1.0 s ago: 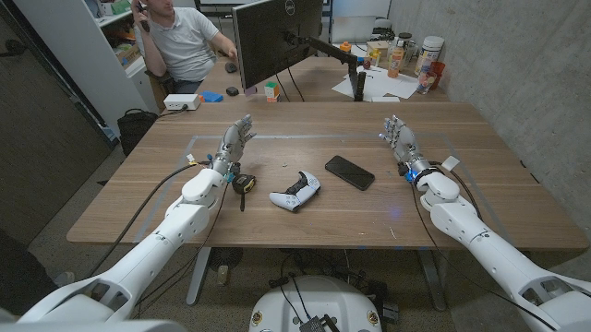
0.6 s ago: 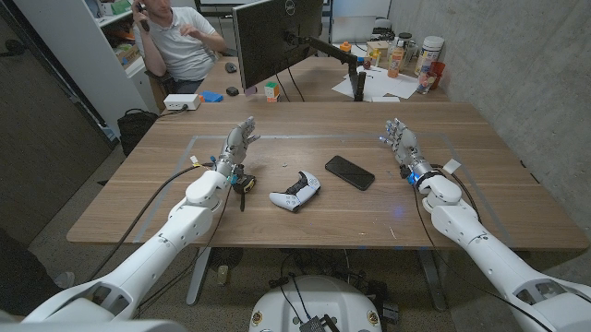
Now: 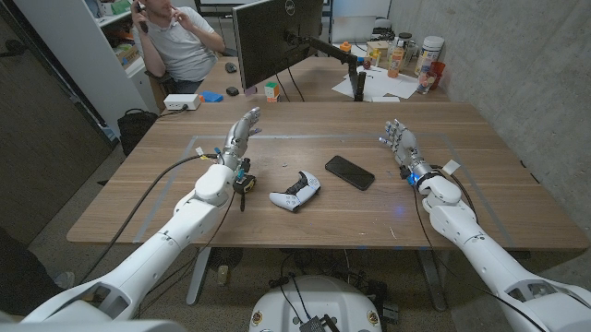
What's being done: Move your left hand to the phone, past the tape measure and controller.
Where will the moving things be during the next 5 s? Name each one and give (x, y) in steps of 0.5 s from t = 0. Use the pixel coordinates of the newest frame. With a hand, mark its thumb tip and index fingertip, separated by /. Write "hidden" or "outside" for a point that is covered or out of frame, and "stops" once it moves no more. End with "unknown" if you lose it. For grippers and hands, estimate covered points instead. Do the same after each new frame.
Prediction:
left robot hand: (261, 130)/(260, 109) (269, 119)/(272, 99) (287, 108)/(293, 93) (312, 104)/(314, 93) (332, 113)/(331, 102) (344, 130)/(344, 119) (354, 148)/(356, 135) (353, 162)/(356, 147) (355, 165)/(358, 152) (359, 166)/(362, 154) (362, 166)/(365, 154)

